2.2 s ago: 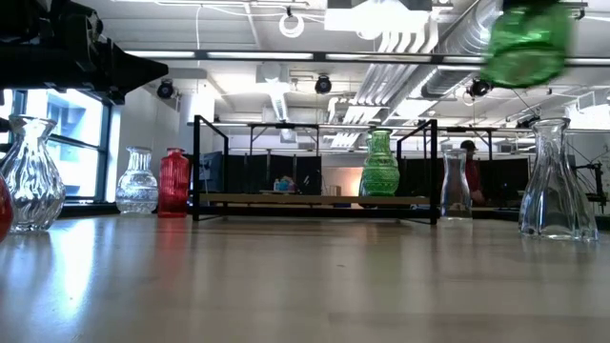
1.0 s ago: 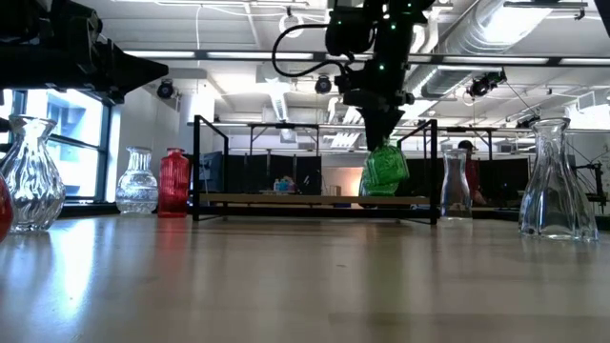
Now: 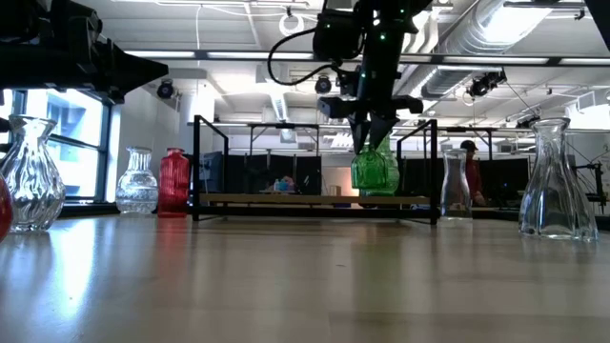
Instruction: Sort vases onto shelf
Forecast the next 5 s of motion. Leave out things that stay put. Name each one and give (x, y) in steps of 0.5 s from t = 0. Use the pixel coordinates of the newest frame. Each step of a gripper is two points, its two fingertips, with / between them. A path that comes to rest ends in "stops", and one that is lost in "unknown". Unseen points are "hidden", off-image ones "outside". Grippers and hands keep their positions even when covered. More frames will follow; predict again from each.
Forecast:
small green ribbed vase: (369, 164) (366, 172) (366, 172) (366, 172) (368, 172) (376, 172) (384, 172) stops
robot's left gripper: (169, 70)/(169, 70) (169, 70)/(169, 70) (169, 70)/(169, 70) (169, 70)/(169, 70) (169, 69)/(169, 69) (169, 69)/(169, 69) (169, 69)/(169, 69) (169, 69)/(169, 69) (169, 68)/(169, 67) (173, 85)/(173, 85) (184, 78)/(184, 78)
robot's right gripper: (359, 153)/(367, 152) (355, 156)/(368, 155) (354, 155)/(369, 153) (333, 135)/(345, 135) (354, 167)/(355, 167) (365, 170)/(366, 170) (377, 172)/(379, 172) (378, 167)/(379, 167) (373, 101)/(373, 101) (381, 123)/(381, 123) (358, 94)/(358, 94)

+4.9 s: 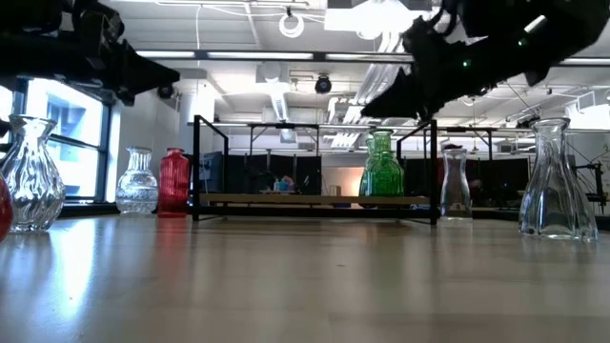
clear embossed round vase: (137, 181) (137, 181) (137, 181) (137, 181) (137, 181) (137, 181) (137, 181) (136, 181) (130, 180) (138, 156) (155, 117)
robot's left gripper: (181, 77)/(181, 77) (195, 78)/(195, 78) (167, 72)/(168, 72) (128, 96)/(128, 96) (129, 128)/(133, 127) (130, 142)/(138, 142) (135, 139)/(139, 138) (140, 146)/(142, 146) (136, 153)/(136, 154) (118, 145)/(118, 146) (121, 113)/(121, 114)
robot's right gripper: (359, 111)/(359, 111) (357, 87)/(357, 87) (356, 87)/(356, 87) (356, 84)/(356, 84) (357, 88)/(357, 88) (357, 91)/(357, 91) stops

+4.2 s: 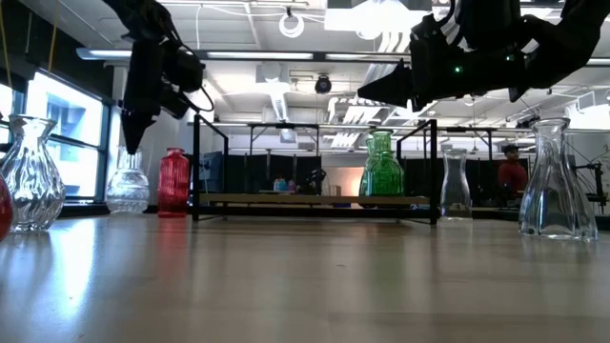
clear embossed round vase: (128, 180) (145, 141) (162, 101) (189, 66) (248, 77) (282, 118) (296, 144) (302, 154) (306, 160) stops
robot's left gripper: (131, 152)/(131, 152) (116, 137)/(116, 138) (126, 86)/(126, 86) (178, 36)/(178, 36) (240, 43)/(240, 44) (273, 93)/(273, 93) (294, 118)/(294, 118) (301, 123)/(301, 124) (304, 130)/(303, 131) stops

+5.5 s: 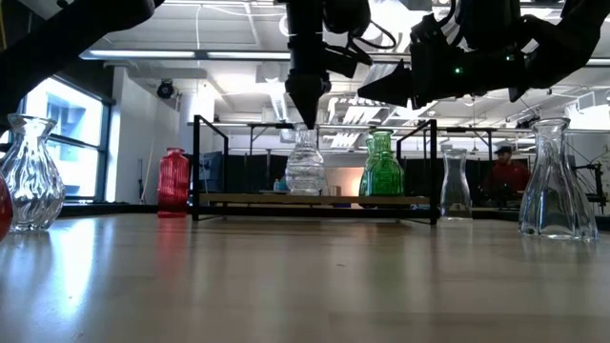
clear embossed round vase: (305, 160) (305, 160) (305, 160) (309, 161) (316, 162) (319, 162) (321, 163) stops
robot's left gripper: (311, 123)/(309, 128) (304, 90)/(304, 94) (290, 56)/(291, 55) (294, 109)/(294, 109) (288, 171)/(288, 171) (297, 167)/(297, 167) (315, 165)/(315, 165) (320, 157)/(320, 157) (323, 157)/(323, 157) (325, 152)/(325, 152) (320, 142)/(320, 142)
robot's right gripper: (358, 94)/(358, 94) (358, 94)/(358, 94) (358, 96)/(358, 96) (360, 86)/(360, 86) (386, 66)/(386, 66) stops

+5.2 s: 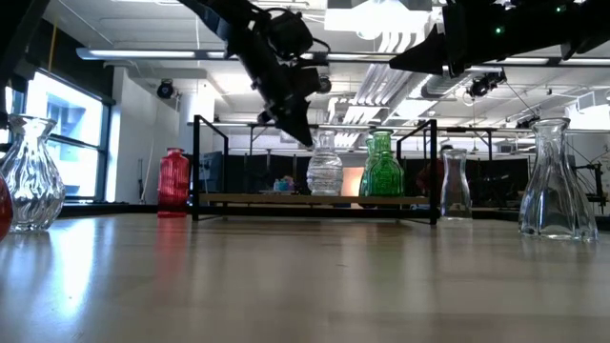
robot's left gripper: (308, 147)/(308, 147) (312, 167)/(312, 167) (317, 162)/(317, 162) (325, 155)/(325, 155) (324, 157)/(324, 157) (329, 154)/(329, 154) (330, 125)/(330, 125) (331, 160)/(331, 160) (331, 165)/(331, 165) (334, 162)/(334, 162) (335, 160)/(335, 160)

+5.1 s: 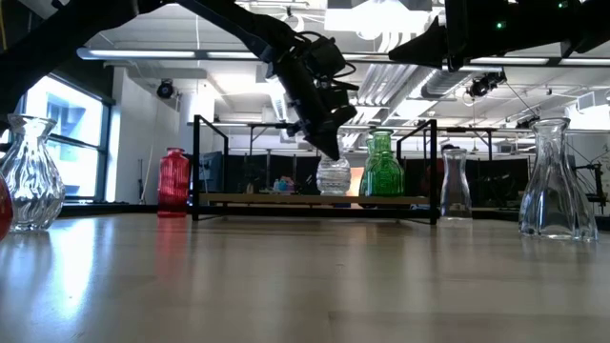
robot's left gripper: (336, 159)/(336, 159) (336, 158)/(336, 158) (318, 165)/(318, 165) (322, 171)/(322, 171) (320, 147)/(320, 147) (306, 84)/(306, 84) (257, 80)/(257, 80) (245, 93)/(245, 93) stops
robot's right gripper: (389, 56)/(389, 56) (389, 56)/(389, 56) (389, 57)/(389, 57) (389, 57)/(389, 57) (389, 60)/(389, 60) (393, 62)/(393, 62) (427, 47)/(438, 50) (465, 68)/(484, 71) (453, 113)/(473, 118) (454, 126)/(472, 128) (449, 147)/(459, 150)

